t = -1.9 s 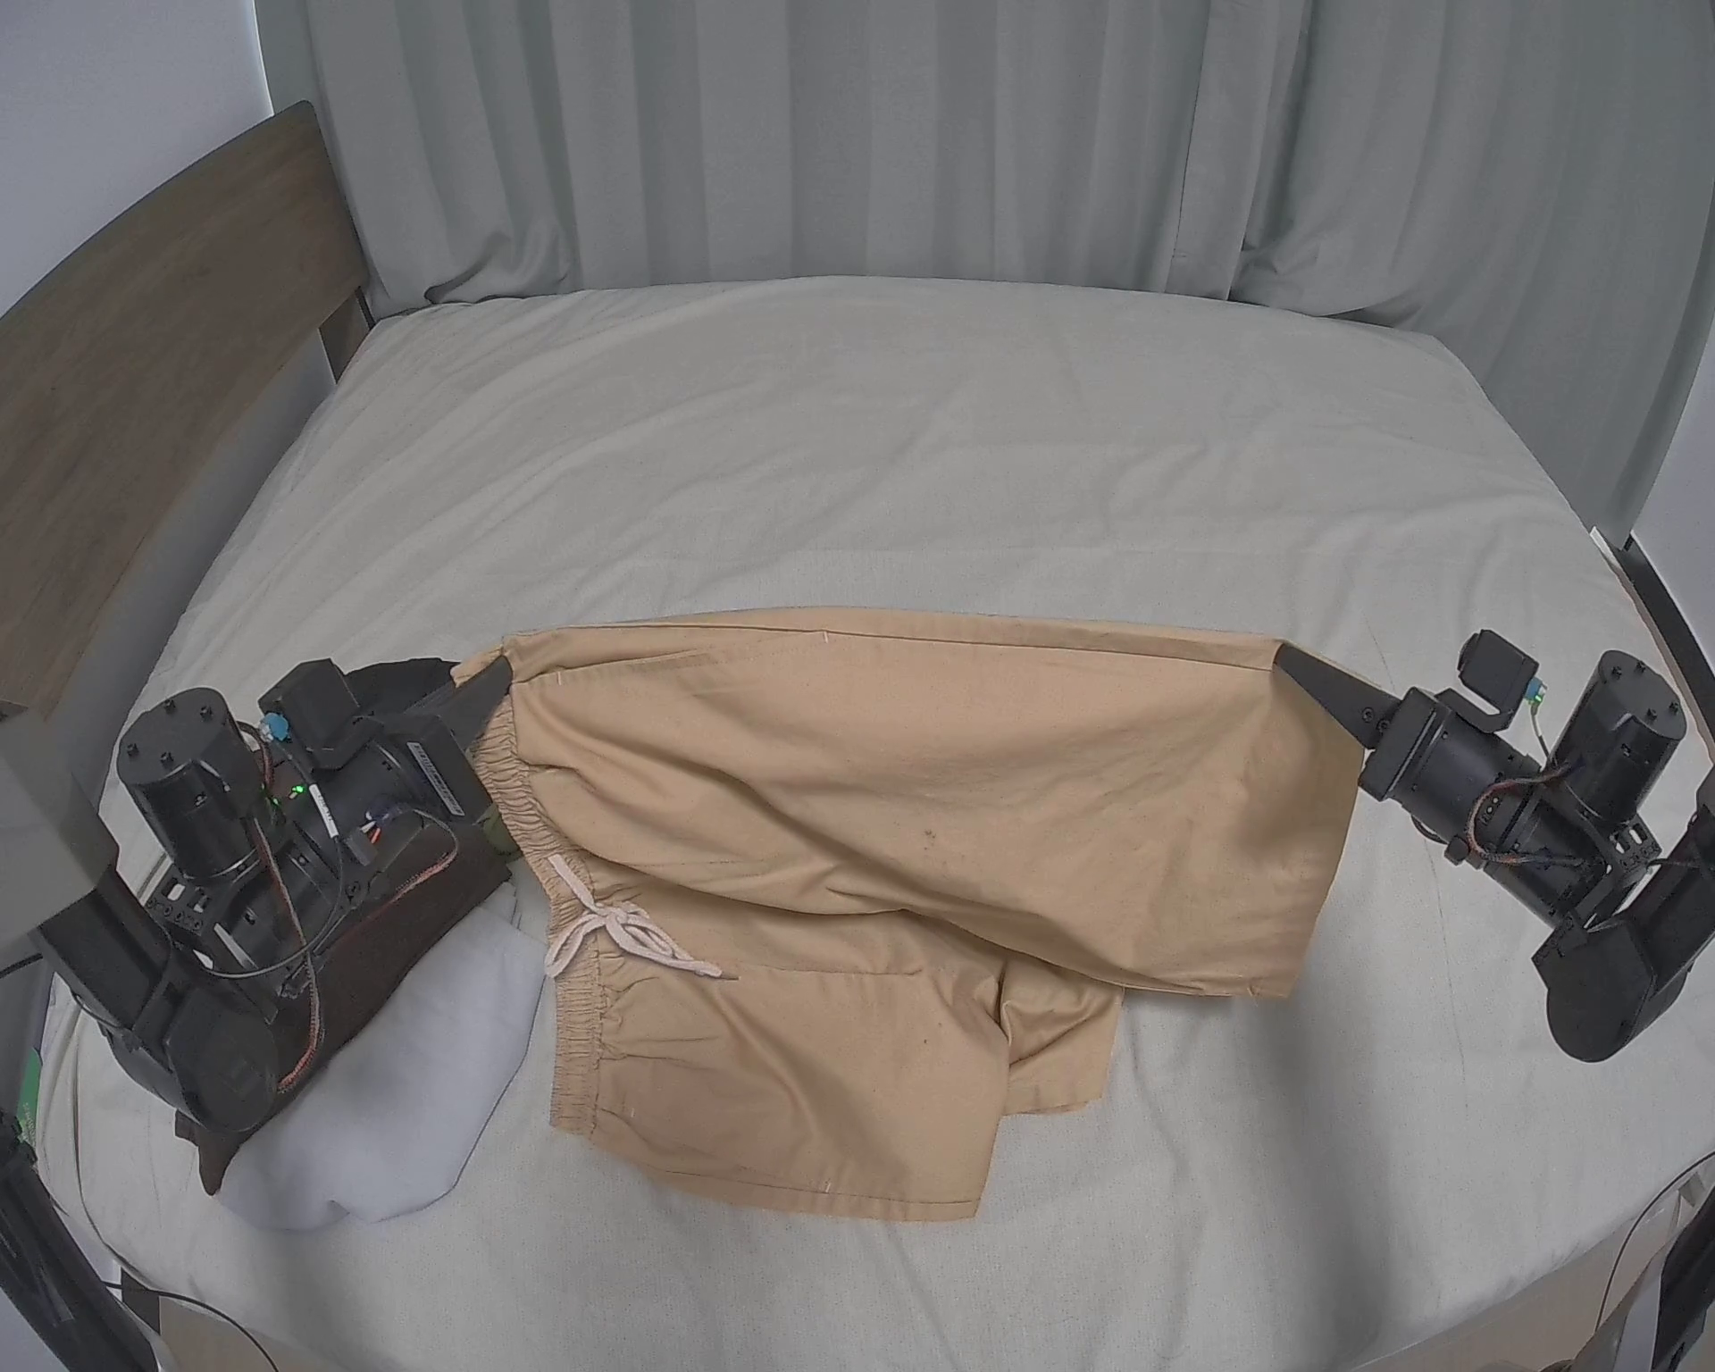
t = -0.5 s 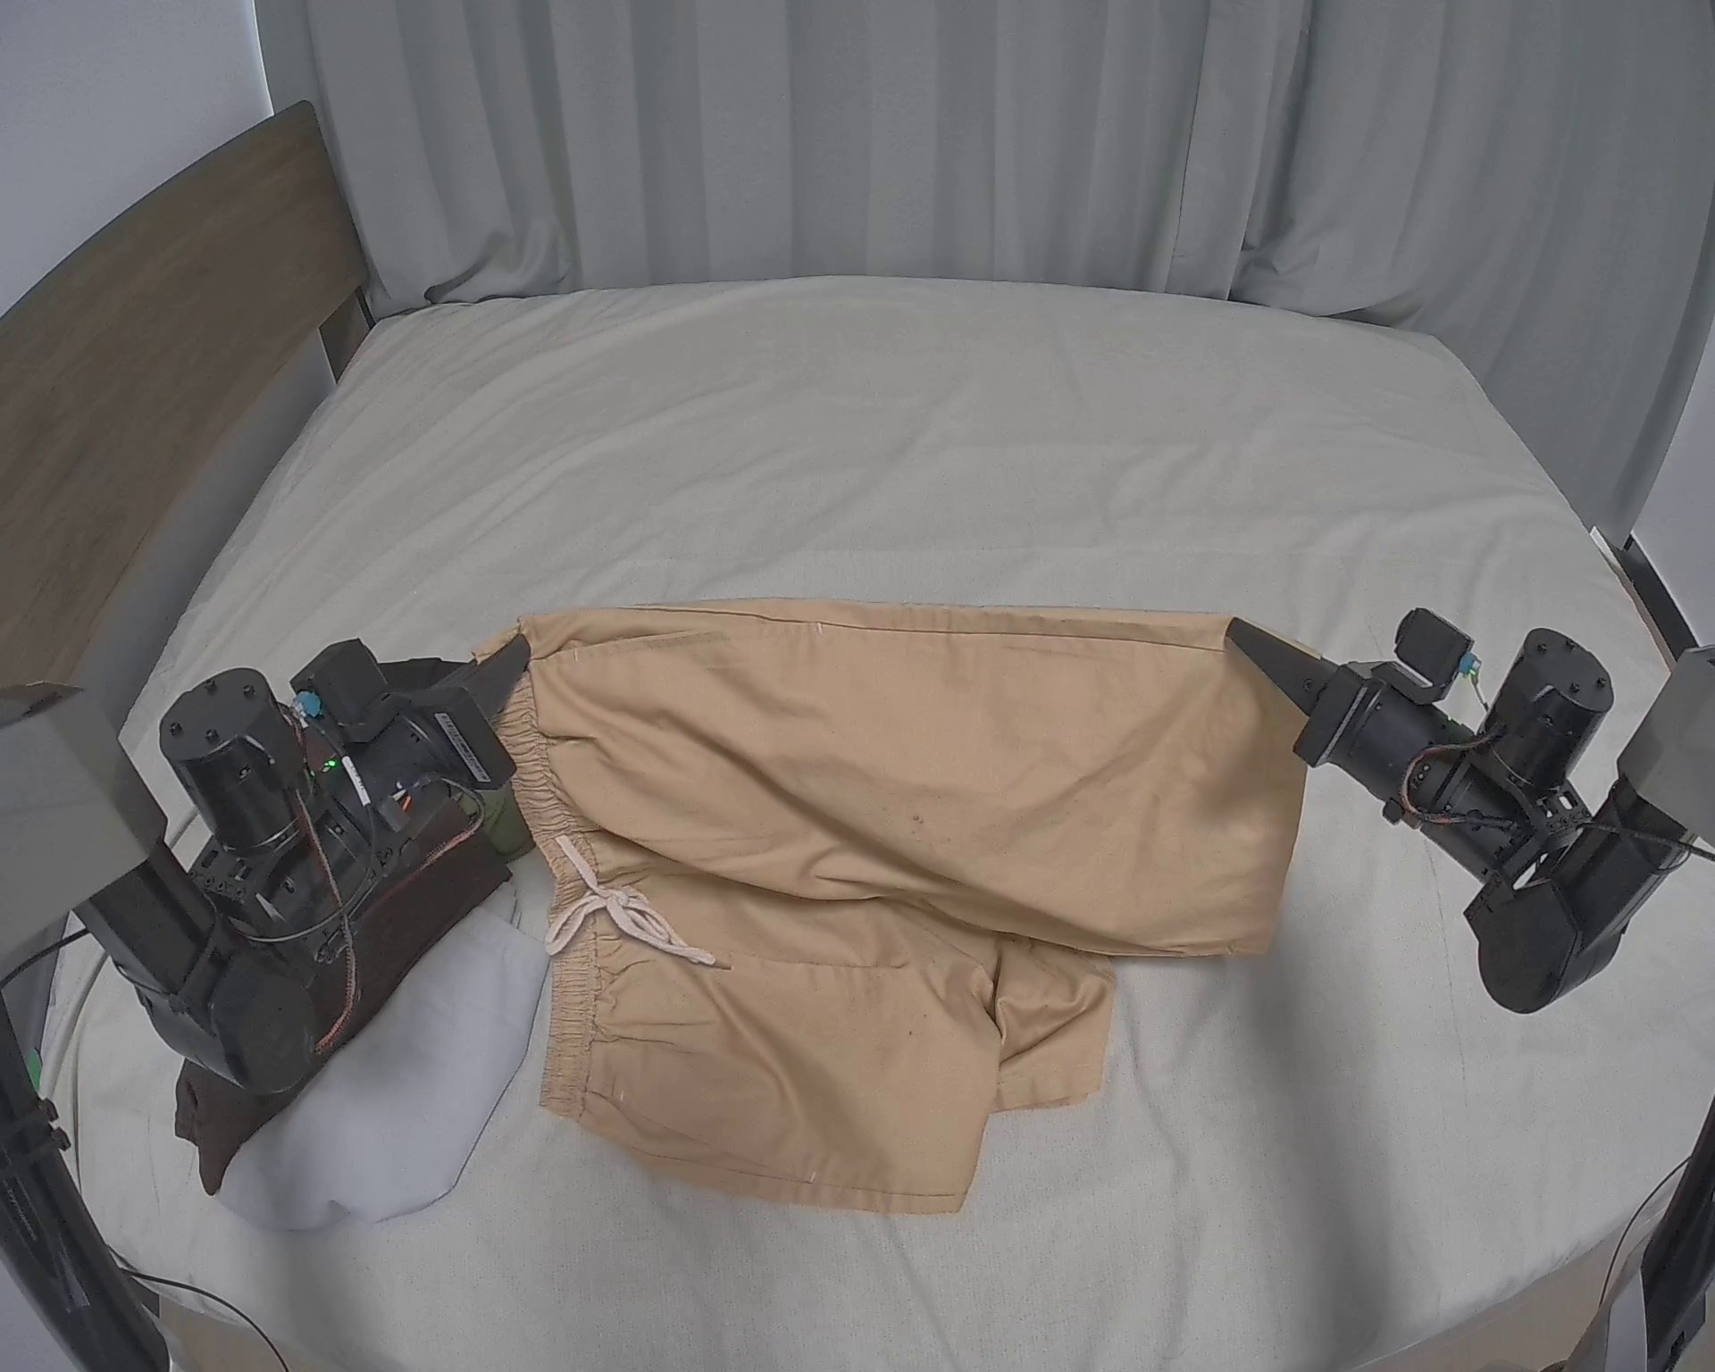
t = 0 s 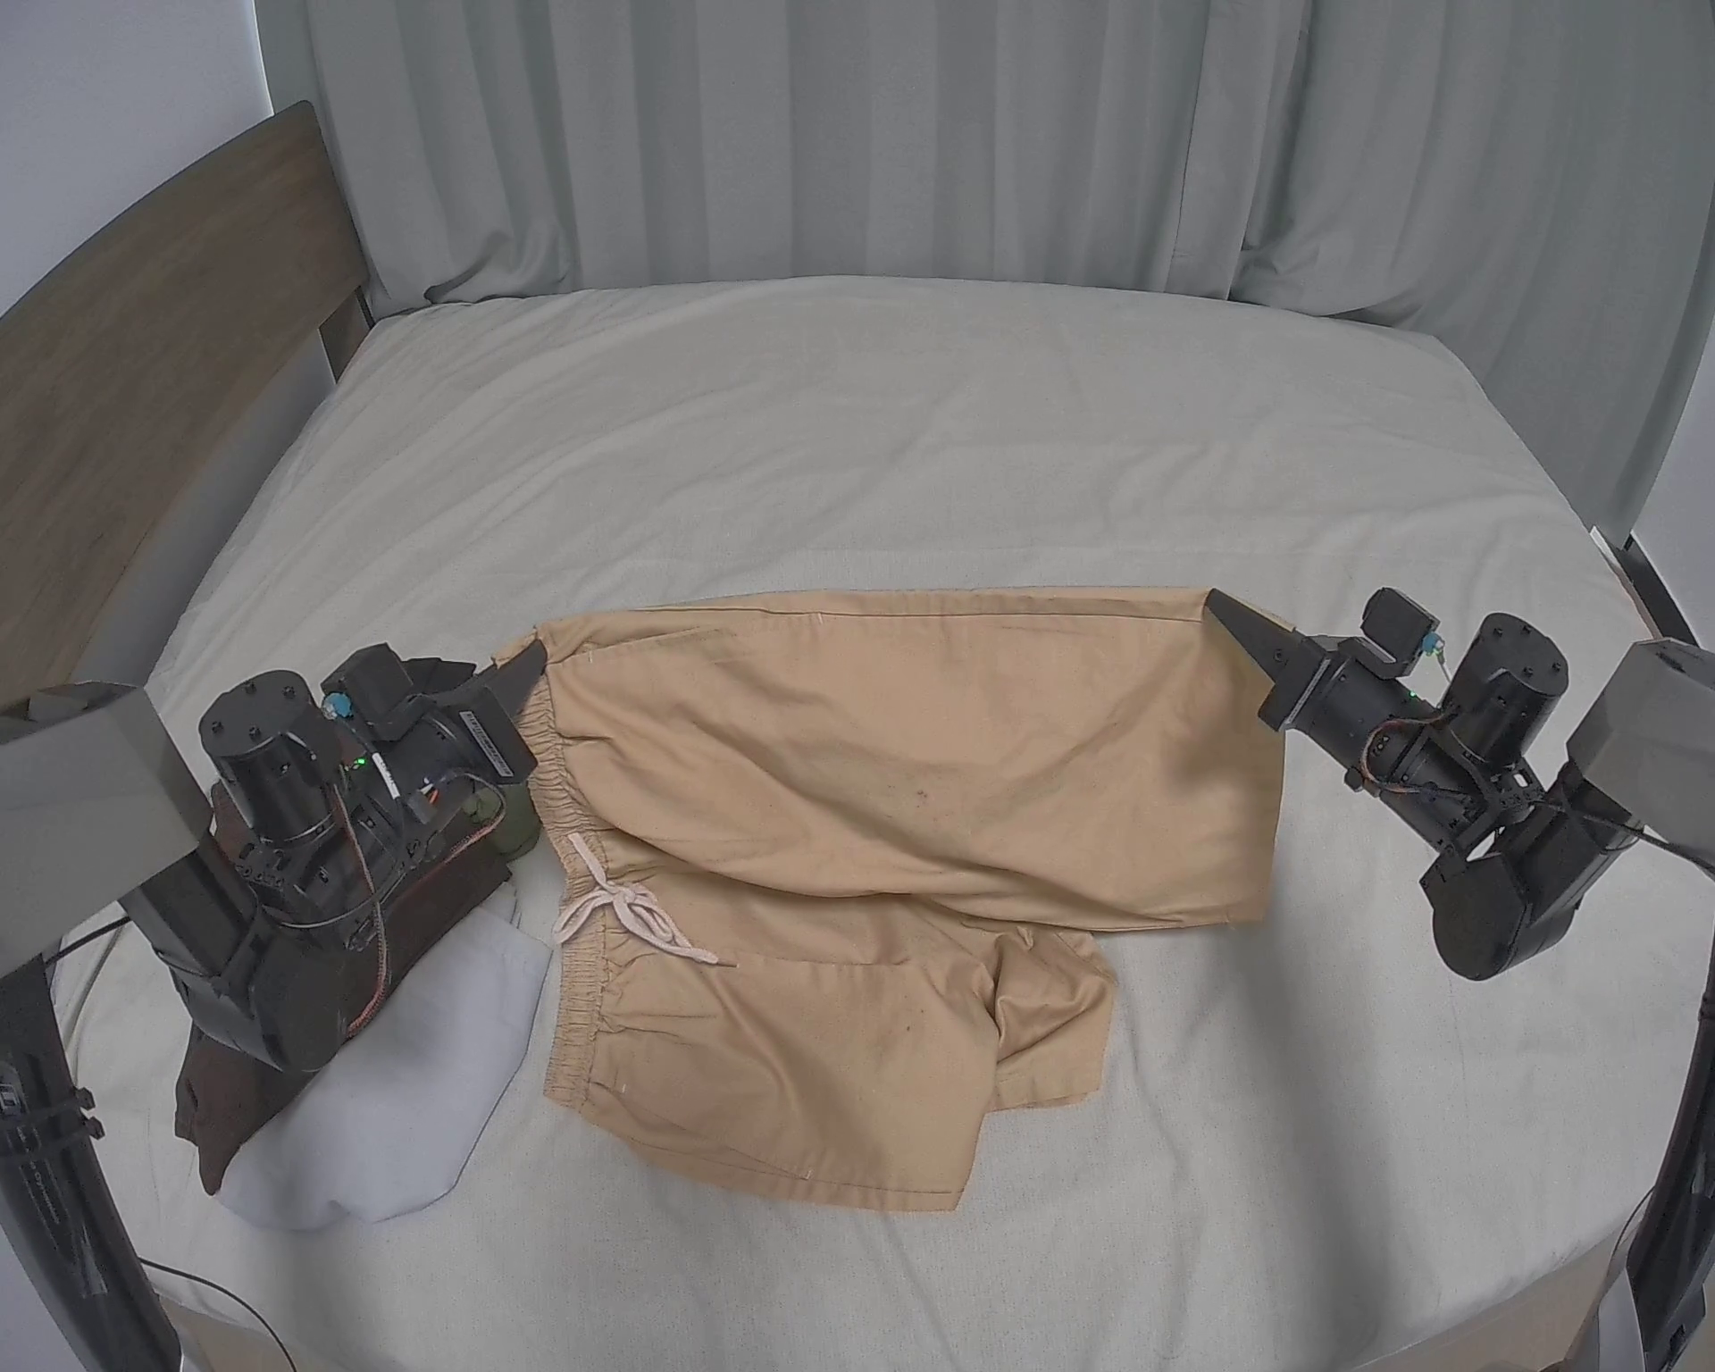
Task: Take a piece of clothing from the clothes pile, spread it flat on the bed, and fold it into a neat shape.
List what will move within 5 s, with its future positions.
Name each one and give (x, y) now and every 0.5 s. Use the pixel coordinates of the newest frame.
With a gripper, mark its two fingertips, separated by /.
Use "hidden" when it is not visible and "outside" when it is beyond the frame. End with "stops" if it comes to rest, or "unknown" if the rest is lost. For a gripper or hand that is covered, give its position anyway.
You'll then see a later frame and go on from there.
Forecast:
tan drawstring shorts: (876, 857) (874, 852) (871, 854) (869, 855) (856, 879) (845, 905) stops
robot's left gripper: (533, 656)/(539, 655) (538, 647)/(543, 646) (552, 645)/(557, 643) (560, 650)/(564, 648) (547, 655)/(583, 640) (537, 682)/(621, 649) (509, 778)/(595, 749) (468, 824)/(553, 831) (473, 832)/(563, 856) (472, 834)/(567, 873) (473, 837)/(569, 876)
robot's right gripper: (1214, 594)/(1217, 594) (1198, 580)/(1201, 581) (1178, 583)/(1181, 584) (1164, 584)/(1167, 585) (1163, 566)/(1177, 569) (1160, 621)/(1218, 635) (1174, 730)/(1235, 745) (1190, 824)/(1252, 824) (1168, 886)/(1233, 881) (1123, 987)/(1193, 978) (1074, 1072)/(1149, 1060)

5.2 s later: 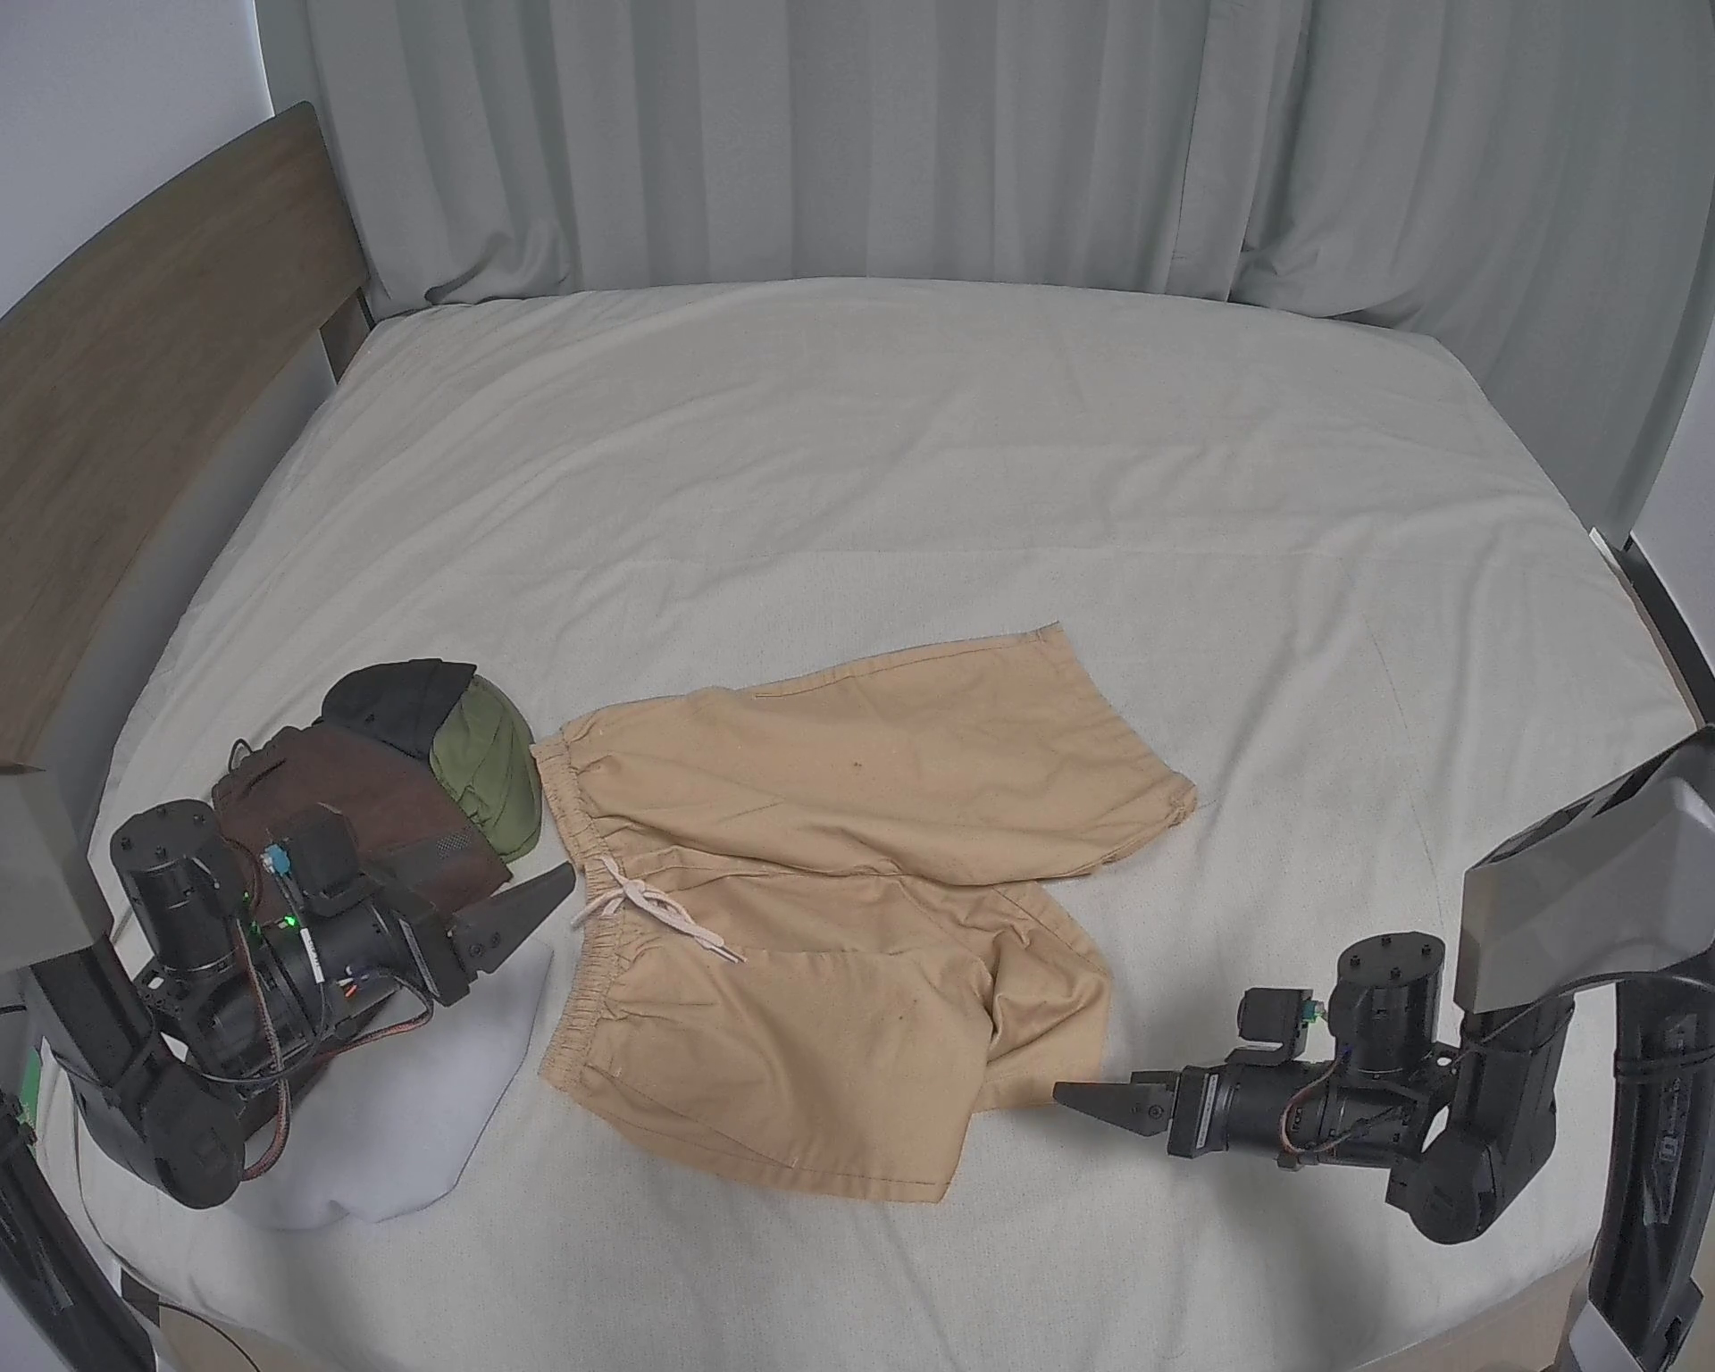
robot's right gripper: (1059, 1083)/(1134, 1072) (1007, 1095)/(1082, 1091) (998, 1077)/(1074, 1079) (1077, 996)/(1152, 994) (1060, 1032)/(1134, 1023) (1017, 1019)/(1089, 1014) (1021, 1028)/(1093, 1020) (1043, 1019)/(1114, 1010) (1088, 1027)/(1092, 1027) (1156, 997)/(1160, 997) (1193, 962)/(1197, 962)

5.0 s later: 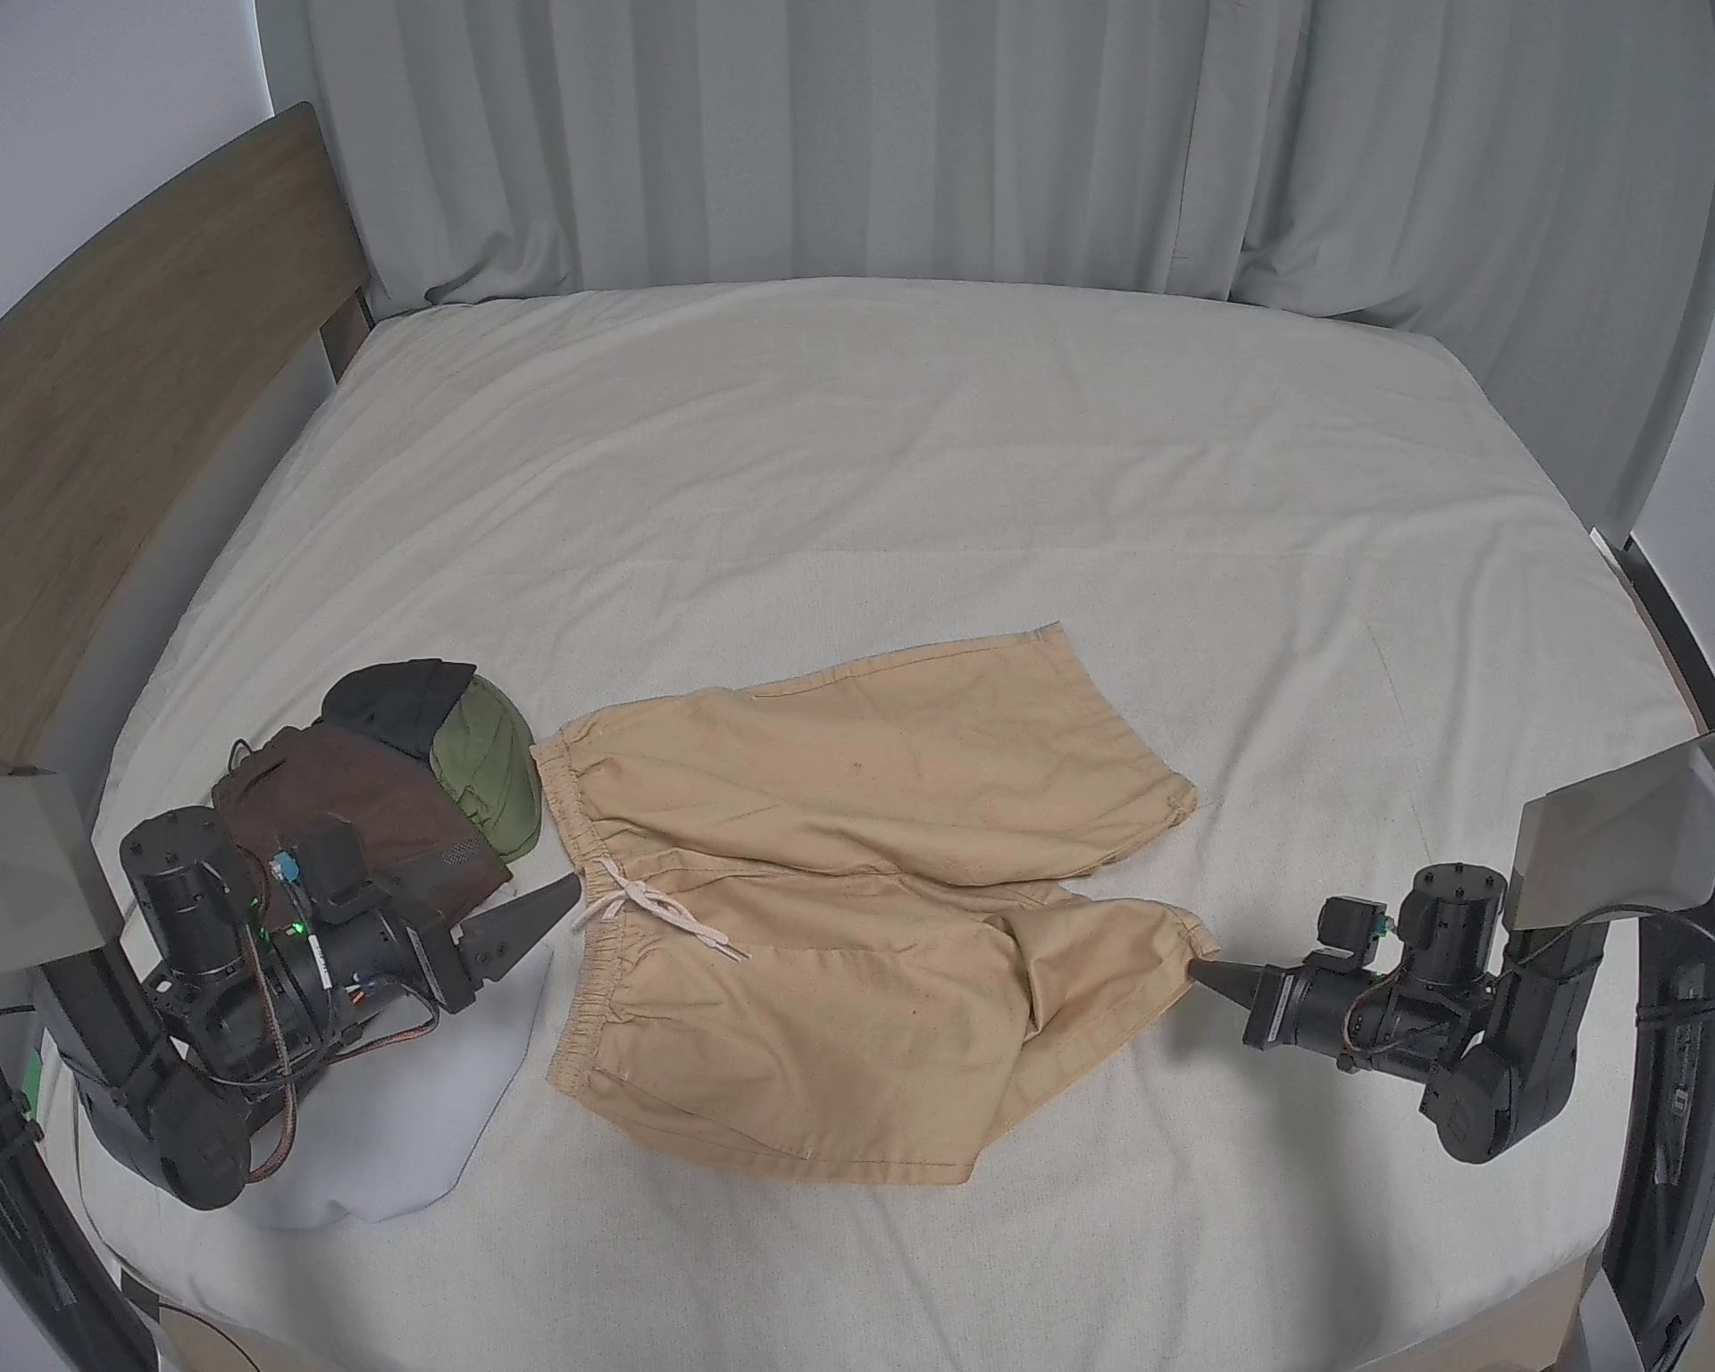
robot's right gripper: (1193, 962)/(1197, 962) (1201, 909)/(1204, 909) (1197, 836)/(1201, 836) (1188, 828)/(1191, 828) (1145, 862)/(1221, 858) (1124, 1001)/(1190, 972) (1091, 1068)/(1159, 1035) (1069, 1091)/(1143, 1060) (1043, 1092)/(1121, 1072) (1058, 1098)/(1095, 1089) (1105, 1102)/(1110, 1101)

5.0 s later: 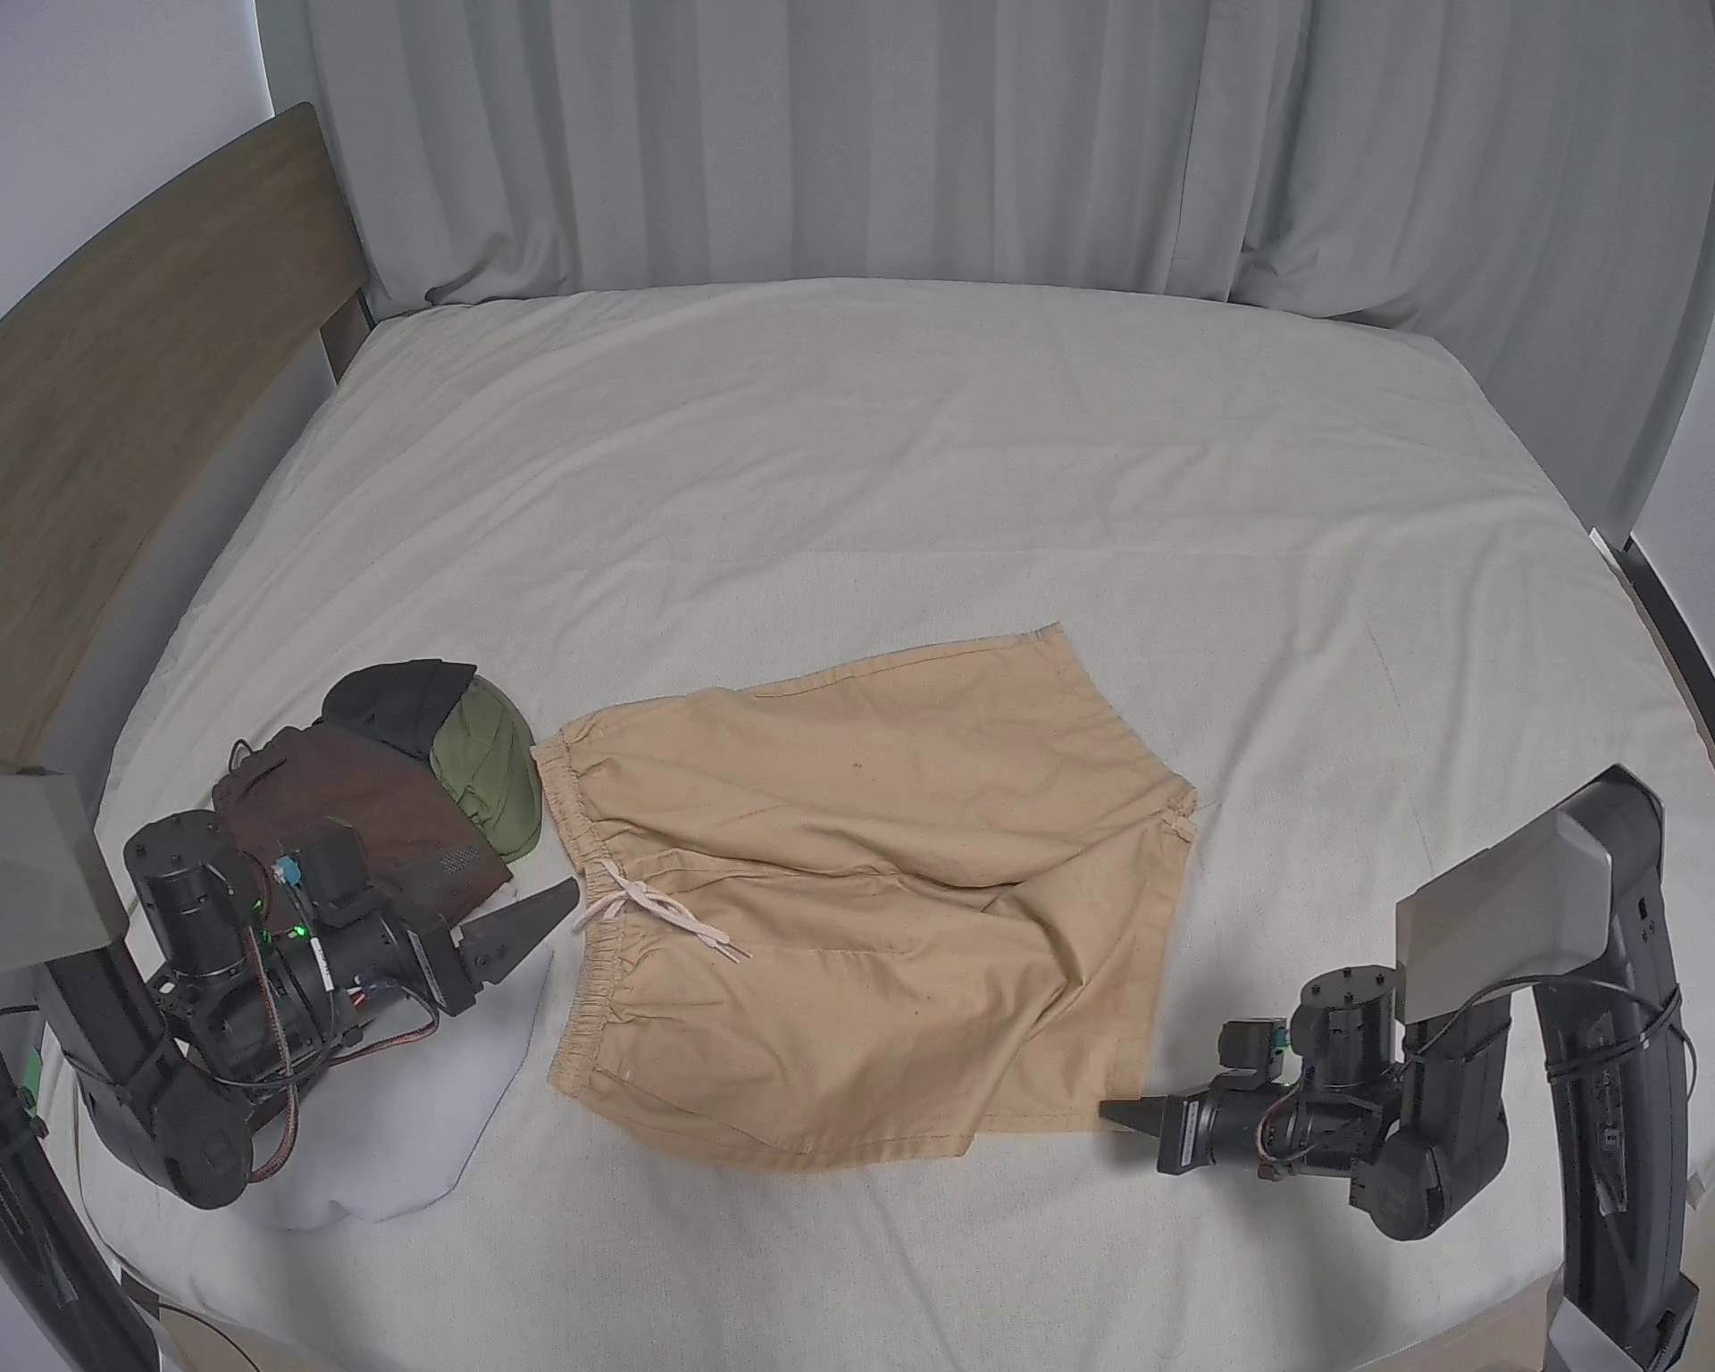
robot's left gripper: (479, 854)/(573, 892) (478, 854)/(572, 892) (482, 869)/(576, 906) (493, 908)/(583, 946) (490, 987)/(569, 1014) (505, 1033)/(583, 1055) (533, 1072)/(606, 1075) (550, 1072)/(626, 1065) (562, 1078)/(640, 1070) (598, 1077)/(606, 1076) (600, 1078)/(606, 1078)
robot's right gripper: (1105, 1102)/(1110, 1101) (1204, 1100)/(1208, 1099) (1230, 1096)/(1234, 1095) (1190, 1106)/(1252, 1089) stops

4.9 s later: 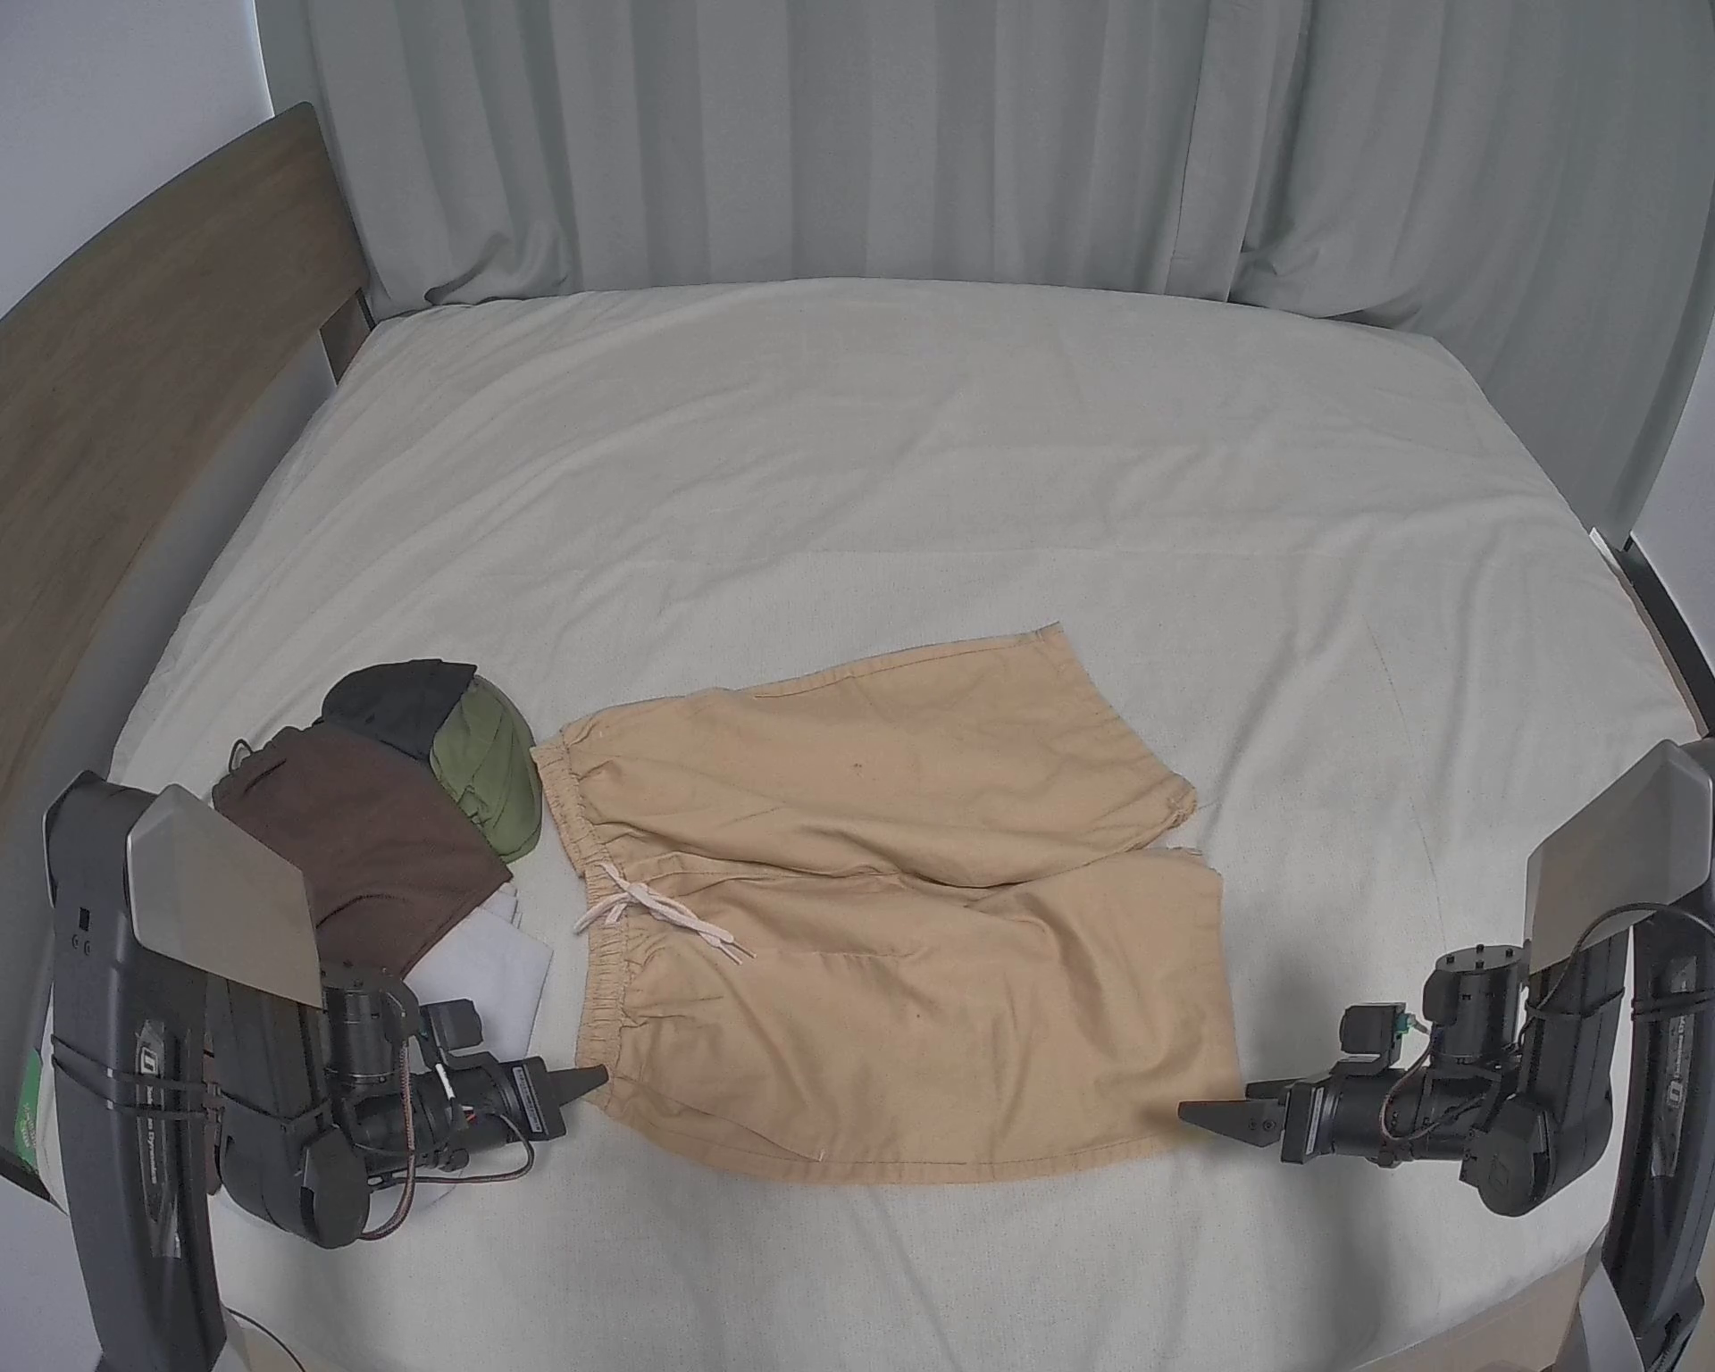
tan drawstring shorts: (892, 919) (892, 919) (892, 919) (892, 919) (892, 919) (892, 919) (892, 920) (892, 928) (892, 937) (892, 947) (892, 955)
robot's left gripper: (600, 1078)/(606, 1077) (592, 1080)/(615, 1078) (574, 1082)/(645, 1075) (605, 1080)/(612, 1079) (605, 1080)/(612, 1080) (605, 1081)/(612, 1081) (605, 1083)/(612, 1083) (595, 1111)/(601, 1111) (586, 1132)/(593, 1133) (580, 1150)/(587, 1151) (573, 1171)/(580, 1173)
robot's right gripper: (1183, 1105)/(1250, 1086) (1184, 1108)/(1251, 1085) (1184, 1108)/(1251, 1085) (1182, 1111)/(1249, 1088) (1176, 1126)/(1243, 1099) (1178, 1120)/(1232, 1100) (1204, 1106)/(1208, 1105) (1214, 1114)/(1218, 1113) (1221, 1131)/(1225, 1129) (1226, 1150)/(1230, 1148) (1232, 1164)/(1236, 1162)

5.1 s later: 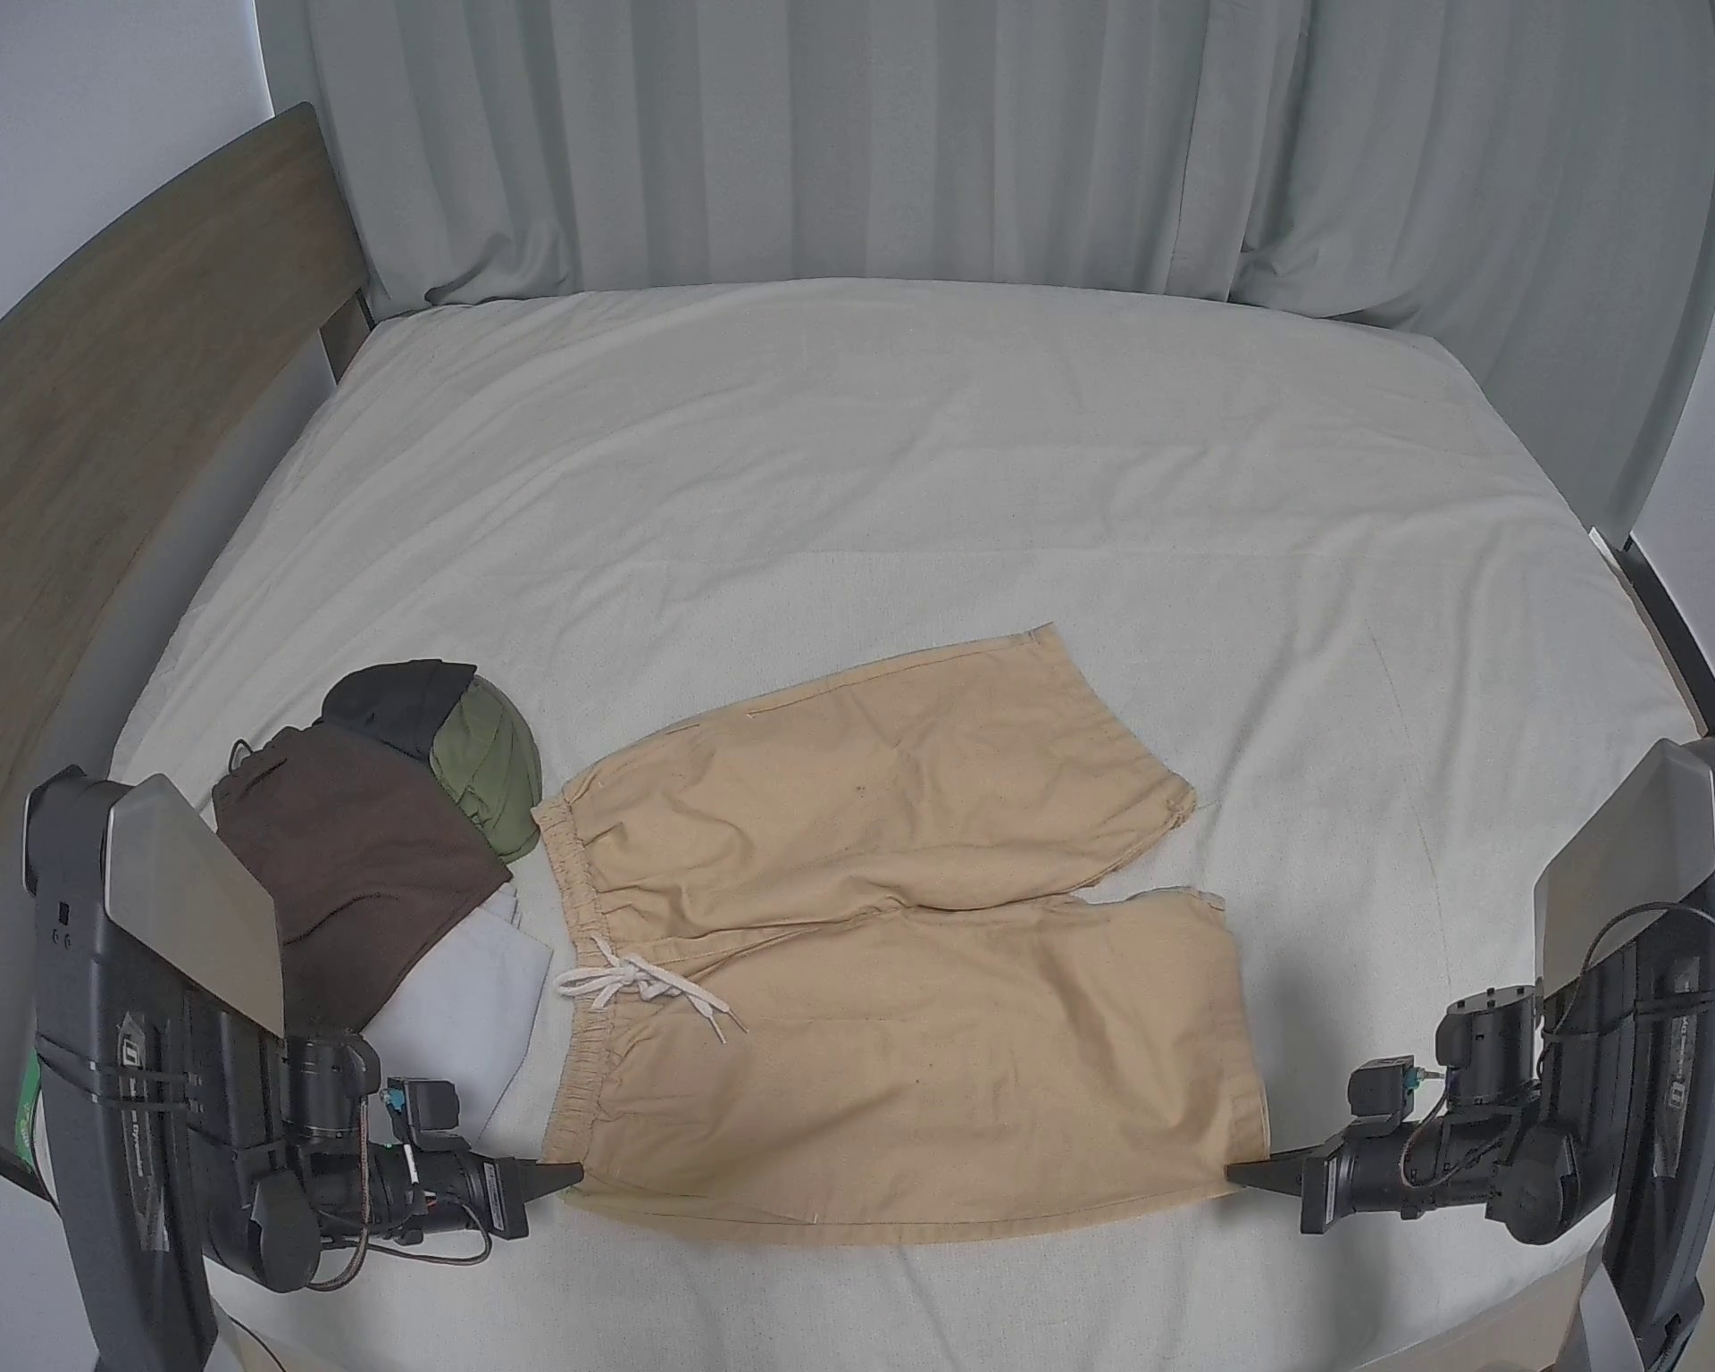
tan drawstring shorts: (892, 957) (892, 973) (892, 978) (887, 962) (887, 949) (882, 930) (880, 915) (877, 900) (879, 888) (883, 876) (888, 866)
robot's left gripper: (572, 1174)/(578, 1176) (571, 1204)/(578, 1206) (569, 1214)/(576, 1217) (573, 1176)/(580, 1178) (574, 1117)/(580, 1119) (572, 1081)/(578, 1082) (569, 1060)/(575, 1060) (566, 1030)/(572, 1029) (561, 999)/(566, 998) stops
robot's right gripper: (1233, 1167)/(1237, 1164) (1240, 1204)/(1244, 1201) (1245, 1199)/(1249, 1197) (1233, 1130)/(1237, 1128) (1227, 1105)/(1231, 1103) (1230, 1066)/(1234, 1064) (1234, 1023)/(1237, 1022) (1236, 986)/(1239, 985) (1234, 948)/(1237, 947) (1234, 883)/(1237, 882) (1227, 834)/(1230, 833)

